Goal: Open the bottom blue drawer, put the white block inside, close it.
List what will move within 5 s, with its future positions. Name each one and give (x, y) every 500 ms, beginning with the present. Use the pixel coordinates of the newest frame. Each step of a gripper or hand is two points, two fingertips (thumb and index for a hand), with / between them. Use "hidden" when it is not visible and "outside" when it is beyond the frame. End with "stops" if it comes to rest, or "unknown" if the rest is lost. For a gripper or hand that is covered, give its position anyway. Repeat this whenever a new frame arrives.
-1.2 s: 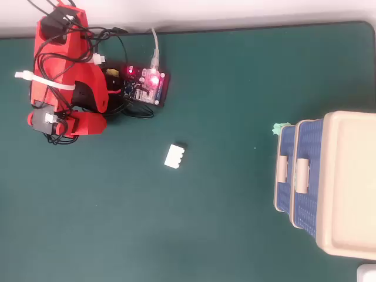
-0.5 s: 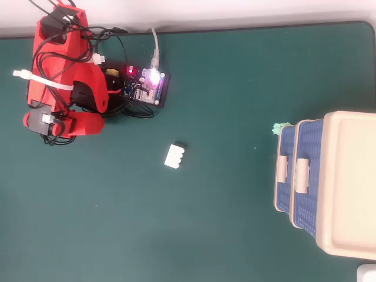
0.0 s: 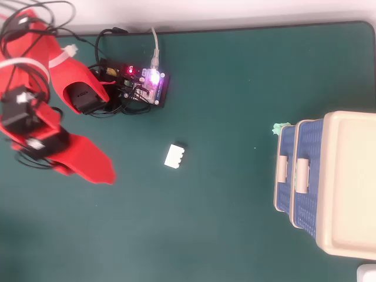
white block: (174, 156) hidden (174, 156) (174, 156) (174, 156) (174, 156) (174, 156) (174, 156) (174, 156) (183, 165) (197, 180)
blue plastic drawer: (317, 173) (317, 173) (317, 173) (317, 173) (312, 172) (283, 169) (261, 166) stops
human hand: outside outside (15, 272)/(36, 272) (22, 270)/(50, 261) (24, 275)/(51, 263) (0, 281)/(22, 268) outside outside outside outside outside
gripper: (129, 160)/(115, 177) (227, 167)/(233, 175) (268, 166)/(271, 170) (280, 163)/(283, 166) (279, 164)/(281, 166) (238, 158)/(239, 159) (214, 152)/(219, 155) (155, 142)/(164, 156) (171, 149)/(179, 163) (170, 147)/(174, 154) (183, 167)/(186, 177)

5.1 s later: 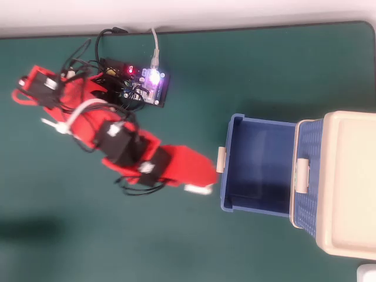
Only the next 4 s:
white block: (200, 183) (224, 169) (248, 156) (281, 147) hidden hidden hidden hidden hidden
blue plastic drawer: (261, 166) (263, 166) (266, 167) (282, 169) (317, 173) stops
gripper: (203, 163)/(208, 172) (242, 152)/(256, 162) (181, 146)/(191, 163) (221, 147)/(232, 161) (266, 156)/(279, 170) (172, 193)/(169, 218) (110, 163)/(88, 161) (121, 125)/(102, 121) (120, 125)/(102, 119)

